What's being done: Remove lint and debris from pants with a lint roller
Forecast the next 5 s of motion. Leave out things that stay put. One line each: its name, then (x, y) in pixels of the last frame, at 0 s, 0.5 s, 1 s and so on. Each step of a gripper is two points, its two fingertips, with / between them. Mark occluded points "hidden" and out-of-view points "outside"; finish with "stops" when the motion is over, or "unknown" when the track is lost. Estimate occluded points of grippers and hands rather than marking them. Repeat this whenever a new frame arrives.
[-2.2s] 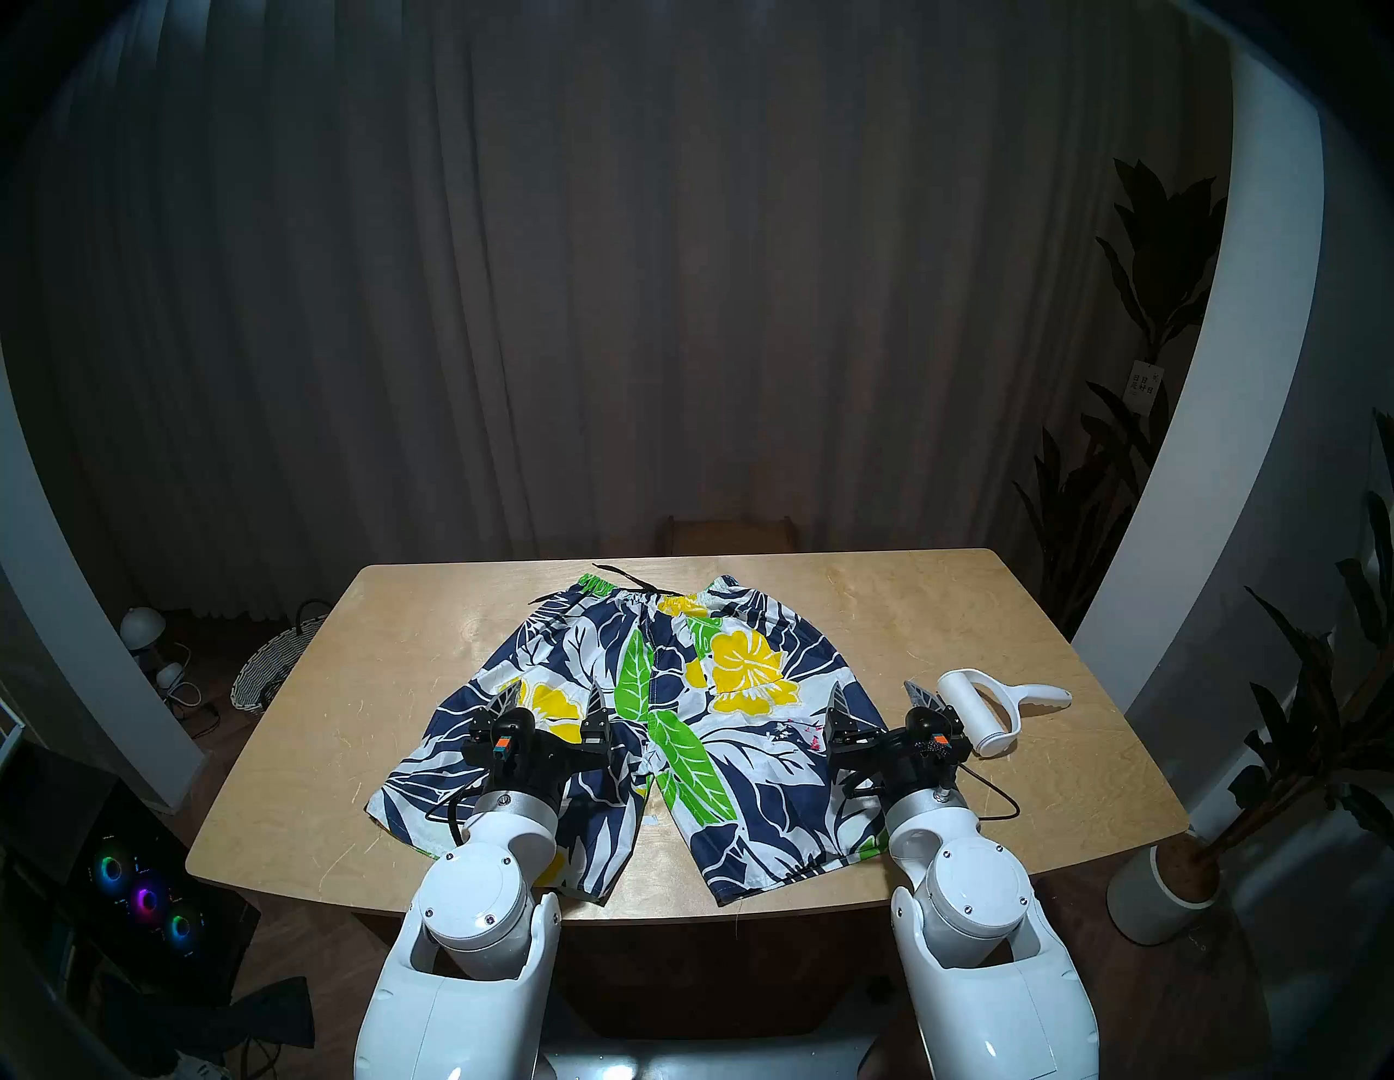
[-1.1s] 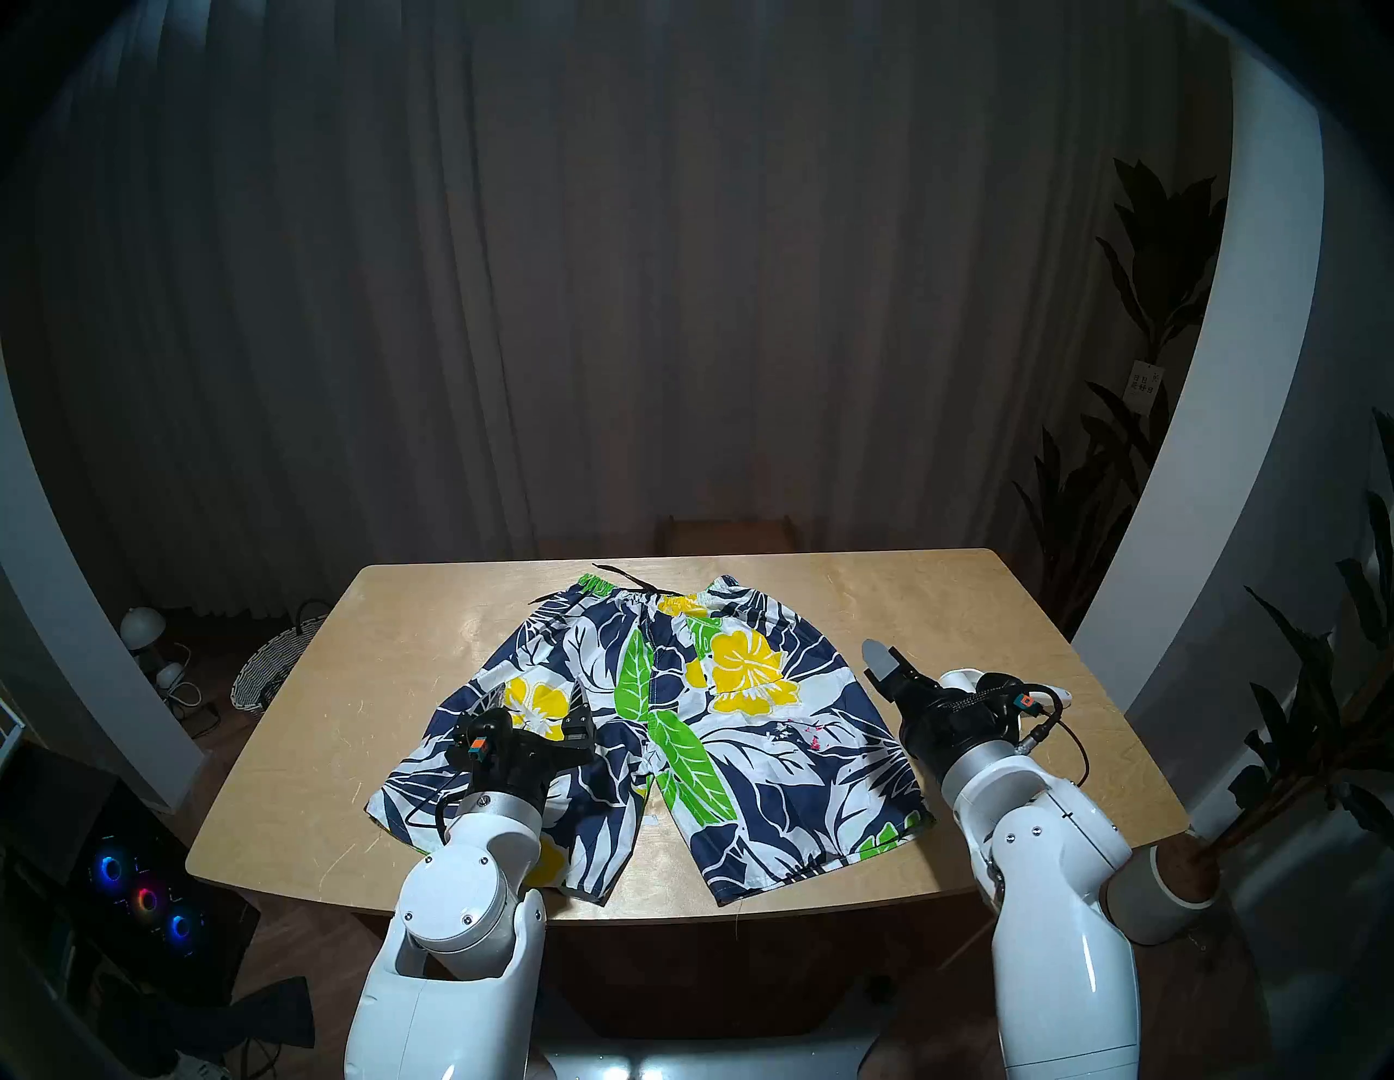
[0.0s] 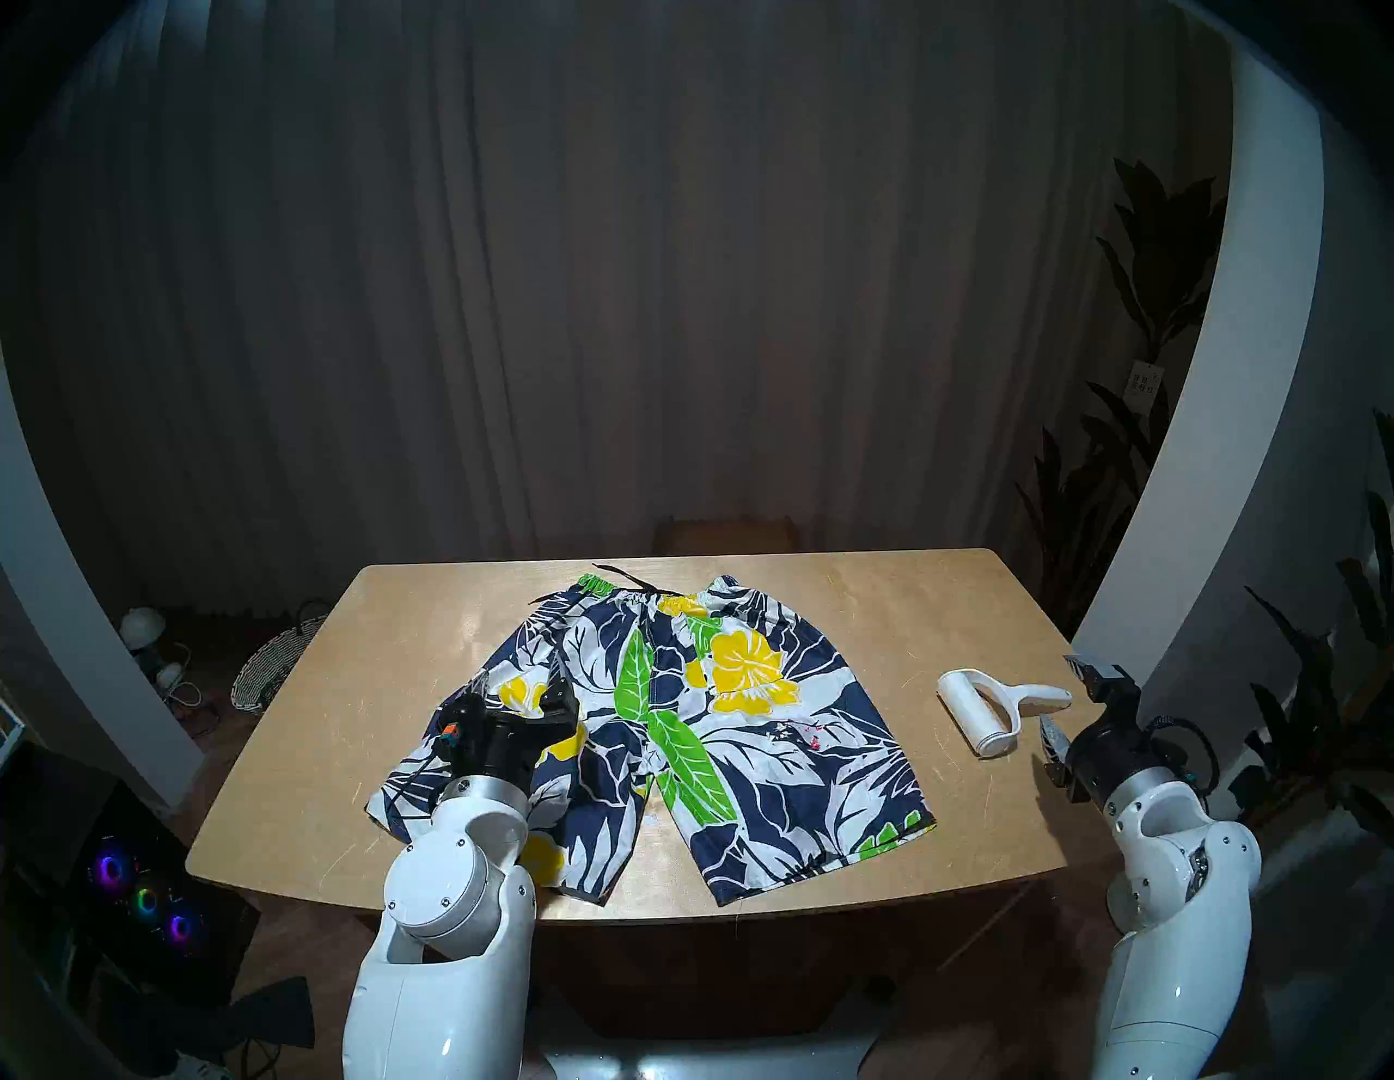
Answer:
white lint roller: (998, 710) (998, 710) (998, 710) (998, 710) (998, 709) (1000, 708) (1002, 709) (994, 670) (907, 646) (835, 650) (810, 685)
robot's left gripper: (492, 673)/(555, 659) (519, 659)/(581, 645) (519, 645)/(580, 631) (503, 647)/(562, 631) (493, 651)/(553, 633) (494, 655)/(555, 636) (492, 660)/(552, 640) (487, 657)/(547, 636) (519, 656)/(584, 642) (562, 688)/(630, 696) (598, 709)/(662, 734)
robot's right gripper: (1041, 713)/(1063, 658) (1045, 722)/(1073, 665) (1040, 727)/(1062, 669) (1016, 718)/(1034, 662) (1014, 698)/(1031, 645) (1009, 687)/(1020, 638) (1010, 682)/(1013, 665) (1007, 637)/(1013, 623) (923, 575)/(929, 560) (838, 582)/(843, 568) (823, 623)/(826, 608)

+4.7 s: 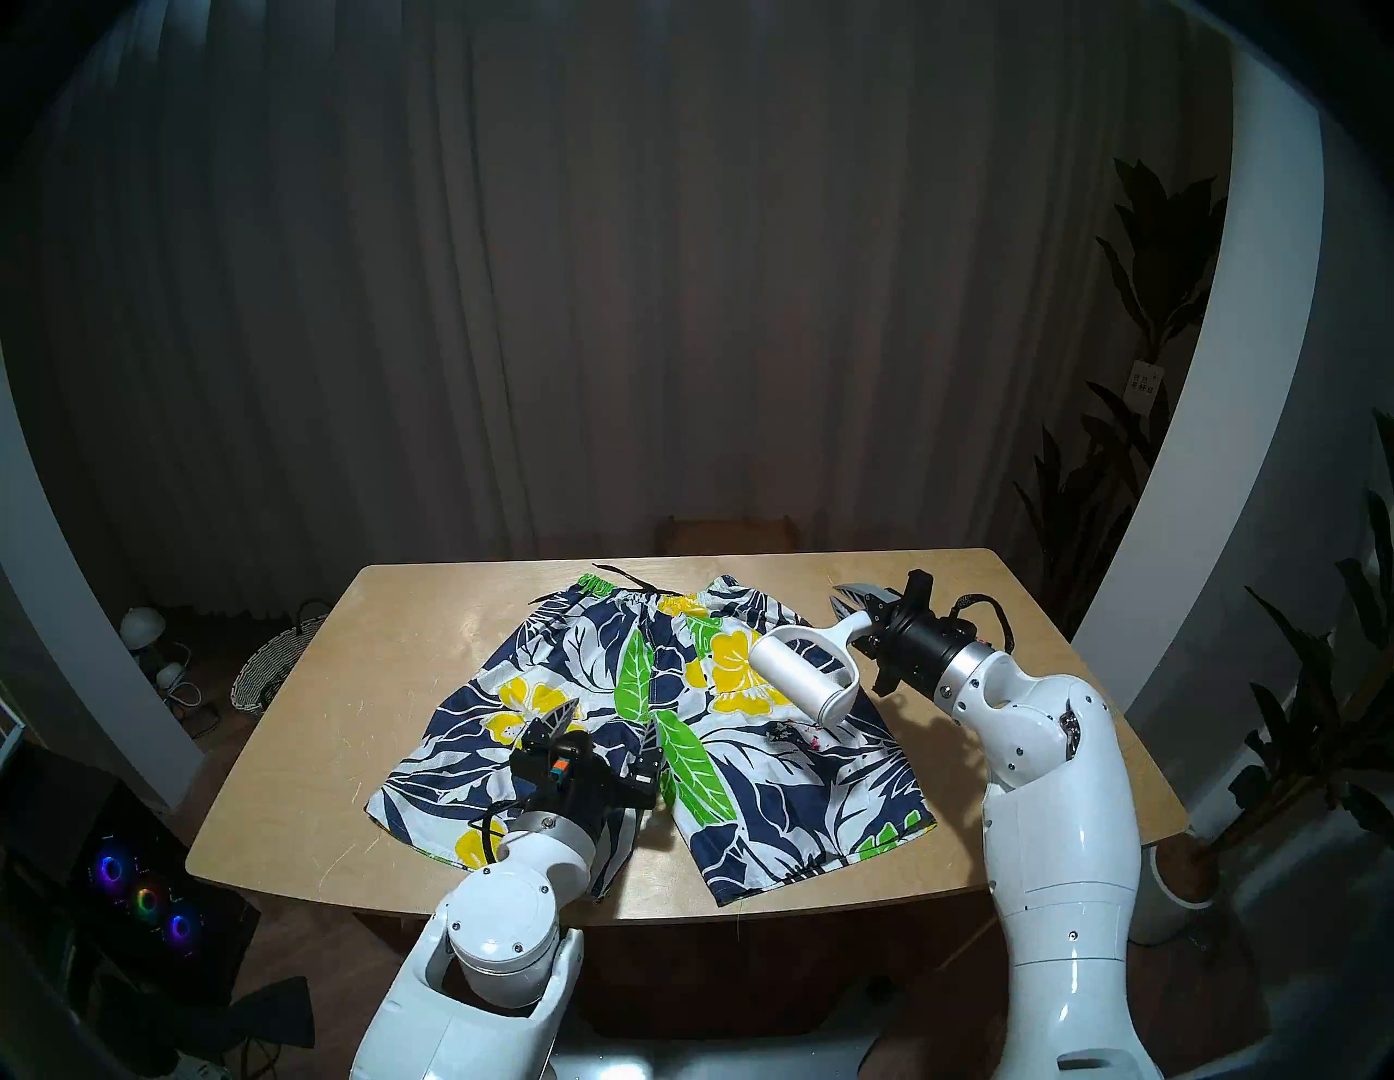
white lint roller: (819, 666) (804, 697) (793, 697) (789, 699) (786, 702) (784, 705) (760, 719) (758, 729) (779, 725) (802, 723) (845, 718)
robot's left gripper: (582, 703)/(649, 719) (601, 706)/(662, 736) (615, 690)/(669, 727) (625, 663)/(677, 697) (619, 673)/(664, 706) (613, 671)/(658, 704) (615, 672)/(660, 705) (618, 670)/(664, 704) stops
robot's right gripper: (830, 599)/(834, 584) (824, 633)/(827, 618) (823, 636)/(825, 621) (832, 615)/(833, 601) (839, 634)/(838, 622) (820, 637)/(820, 626) (793, 651)/(791, 641) (794, 671)/(791, 661) (815, 670)/(811, 660) (839, 672)/(835, 662) (886, 672)/(882, 661)

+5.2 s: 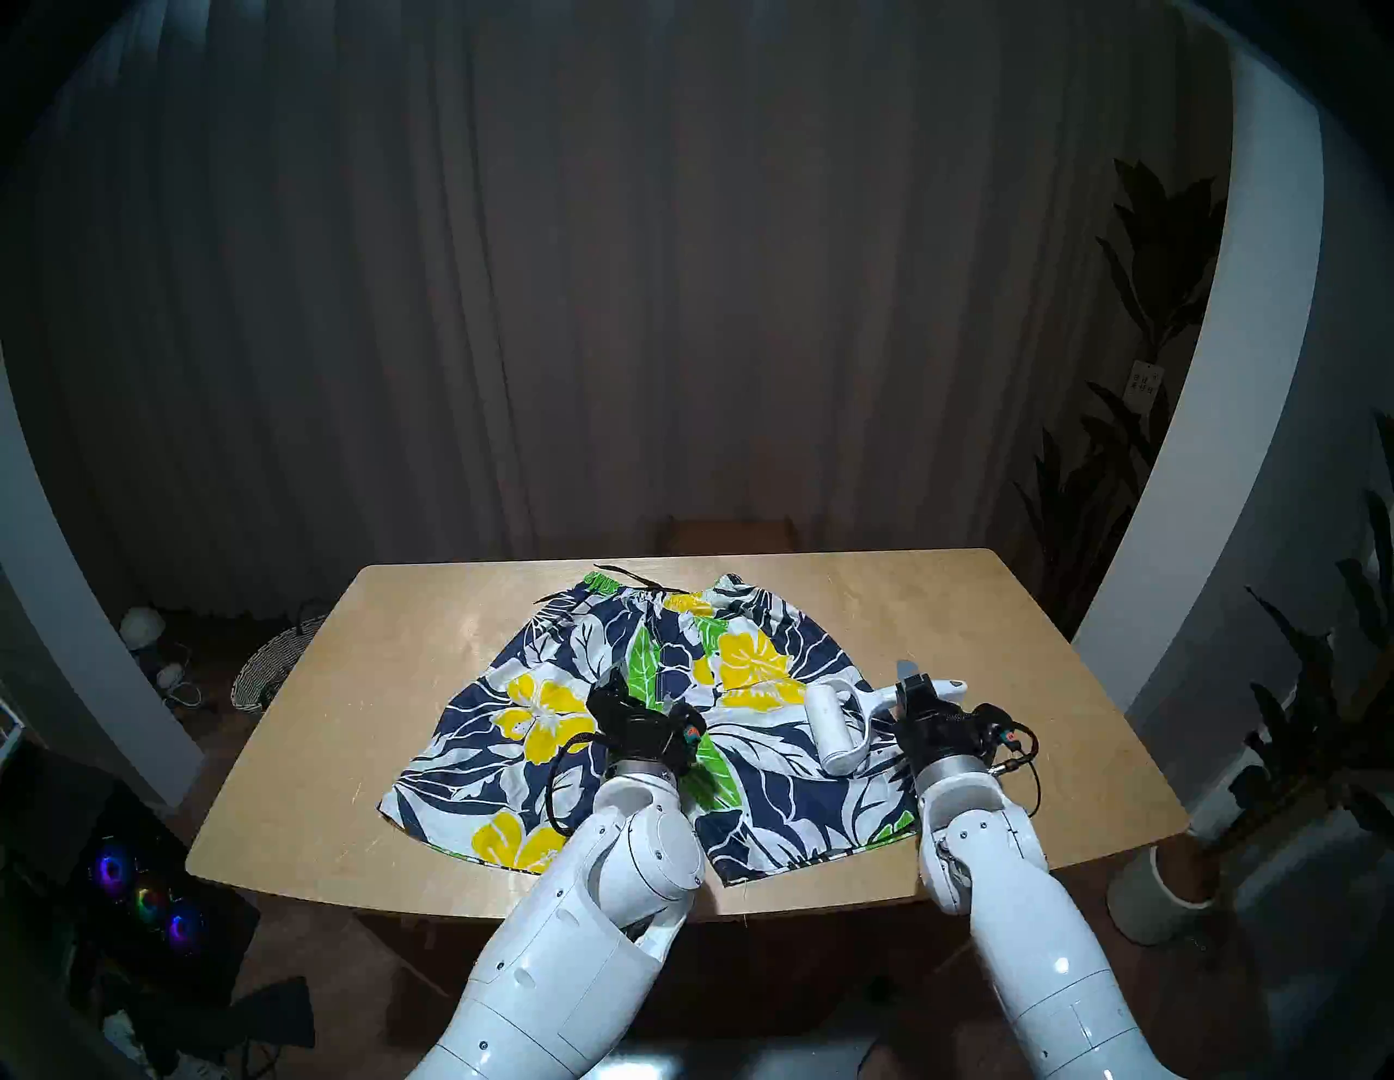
white lint roller: (863, 716) (908, 712) (965, 712) (951, 690) (937, 668) (924, 647) (929, 658) (934, 669) (948, 654) stops
robot's left gripper: (625, 664)/(664, 698) (620, 663)/(660, 697) (621, 665)/(661, 700) (643, 647)/(695, 682) (598, 601)/(662, 625) (654, 677)/(707, 714) (621, 634)/(686, 660) (517, 617)/(589, 621) (463, 631)/(531, 622) (445, 638)/(509, 623) (458, 633)/(513, 614)
robot's right gripper: (901, 667)/(898, 657) (946, 660)/(942, 652) (1001, 656)/(998, 648) (1047, 642)/(1045, 634) (1052, 613)/(1053, 604) (967, 592)/(969, 582) (976, 636)/(979, 626) (985, 646)/(990, 637) (988, 623)/(992, 613) (980, 627)/(982, 617) (967, 632)/(969, 623)

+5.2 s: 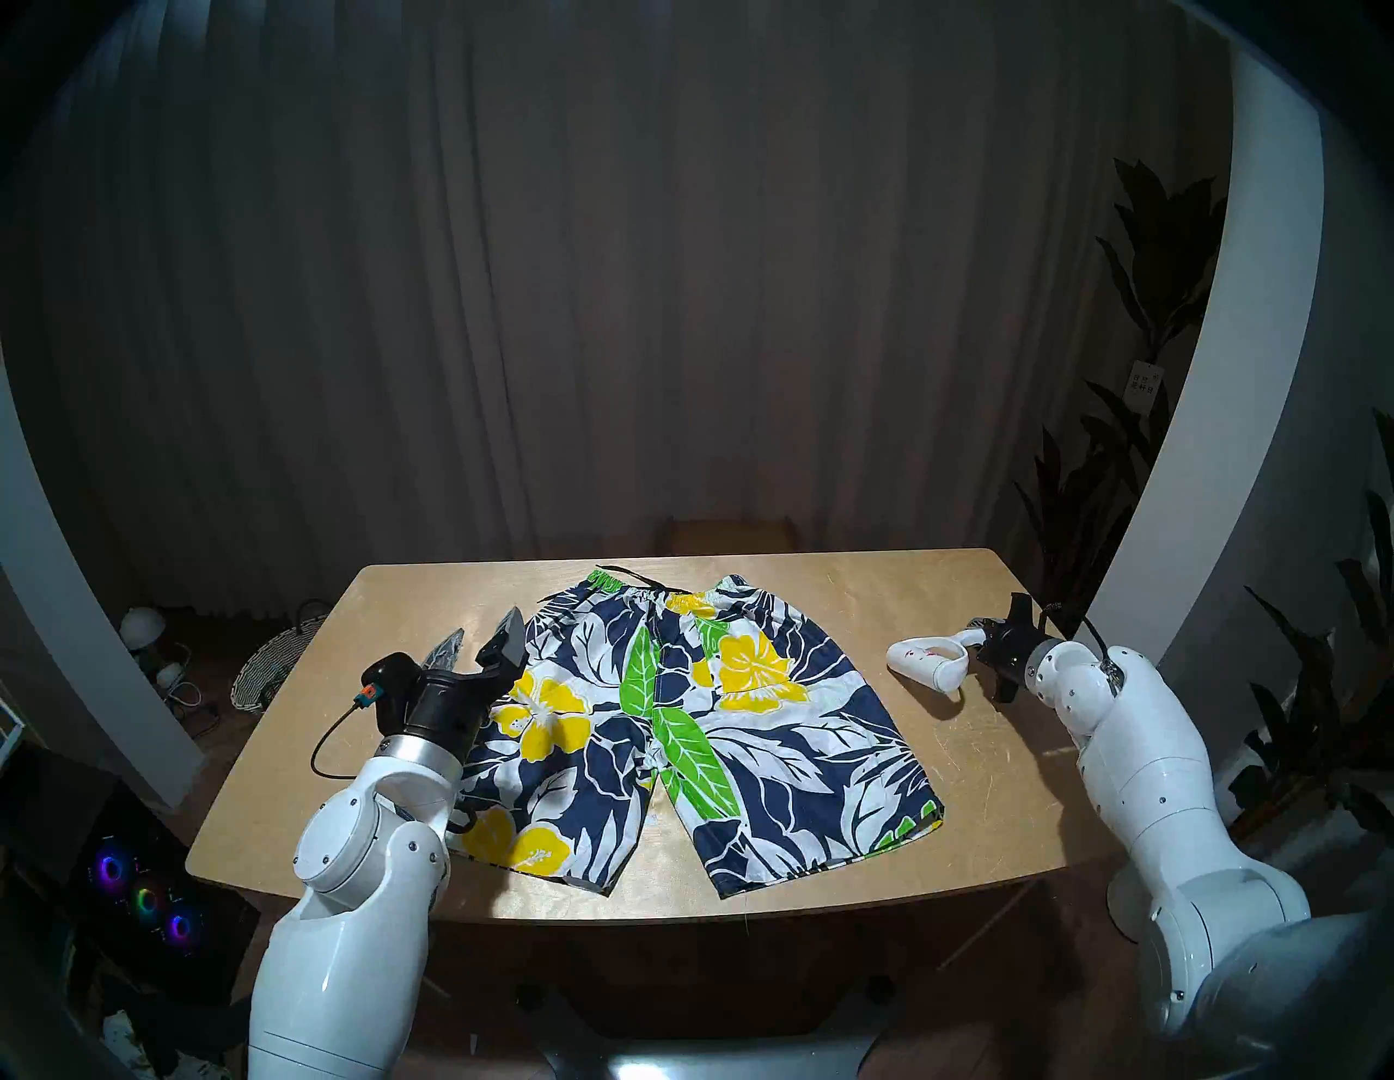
white lint roller: (943, 660) (948, 663) (951, 666) (951, 672) (951, 681) stops
robot's left gripper: (465, 631)/(516, 611) (480, 644)/(531, 634) (454, 649)/(513, 639) (441, 652)/(500, 639) (437, 653)/(496, 638) (436, 657)/(495, 641) (426, 660)/(483, 642) (425, 643)/(488, 634) (406, 604)/(474, 610) (354, 595)/(423, 602) (333, 612)/(399, 619)
robot's right gripper: (964, 631)/(966, 622) (966, 630)/(967, 621) (970, 632)/(971, 623) (980, 643)/(981, 634) (987, 663)/(988, 646) (992, 682)/(988, 640) (1025, 714)/(1013, 664) (1044, 684)/(1030, 627) (1019, 591)/(986, 545) (947, 579)/(903, 550) (925, 560)/(874, 549)

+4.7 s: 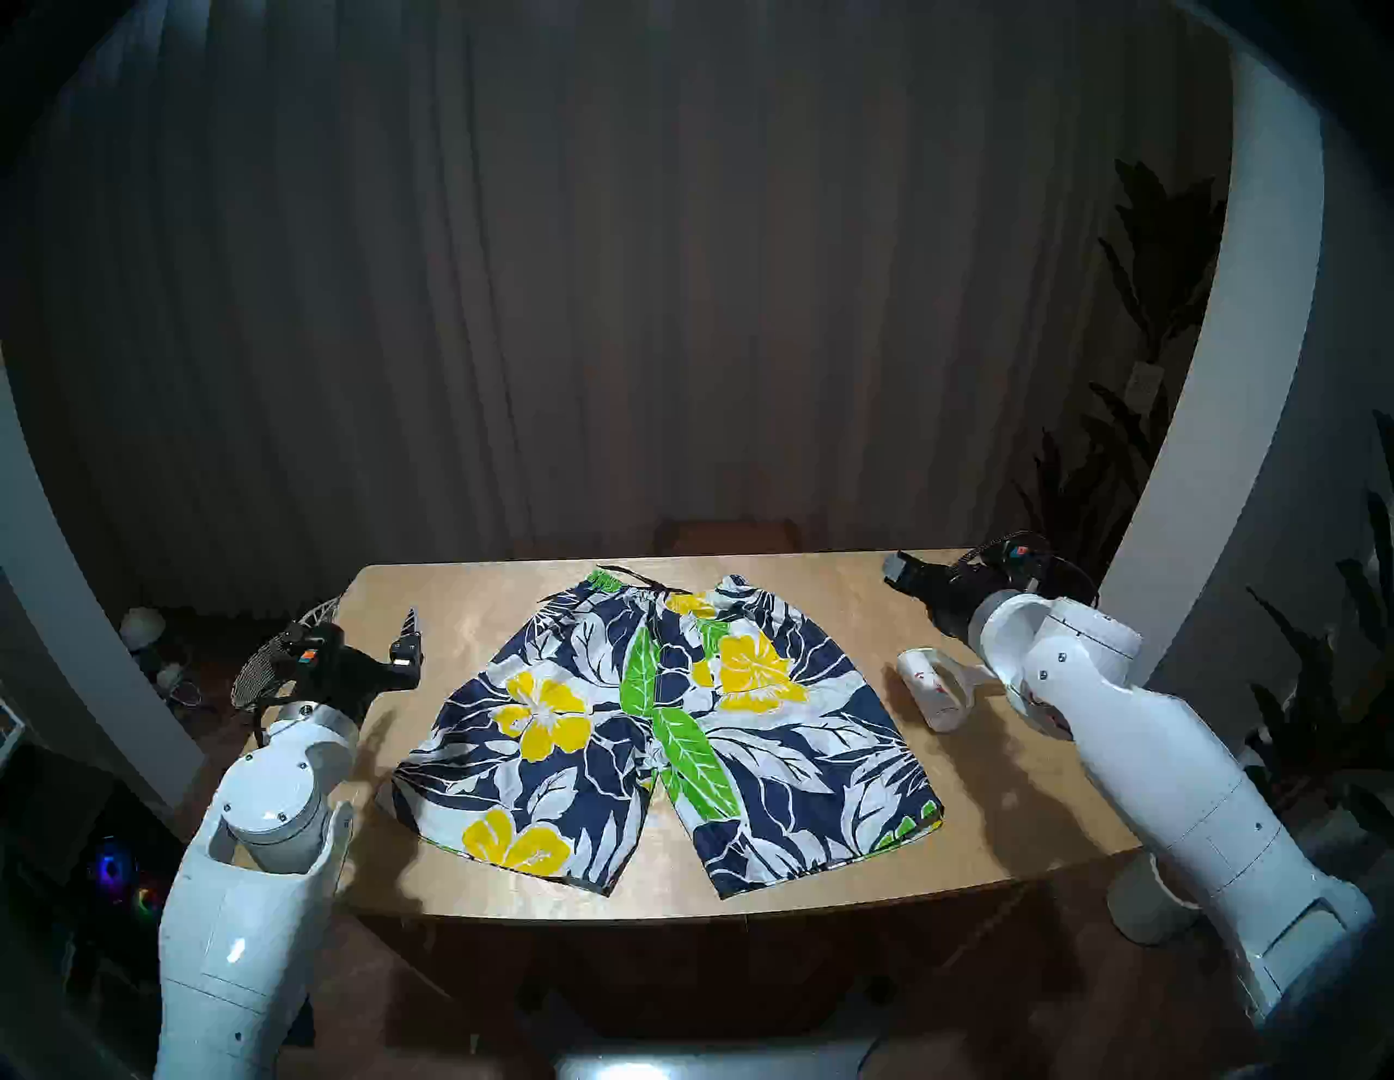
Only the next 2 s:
robot's left gripper: (341, 601)/(409, 608) (331, 617)/(396, 625) (349, 617)/(409, 627) (361, 608)/(421, 620) (374, 598)/(432, 609)
robot's right gripper: (933, 580)/(886, 558) (918, 548)/(866, 543) (935, 526)/(882, 530) (963, 561)/(912, 558) (966, 566)/(917, 557)

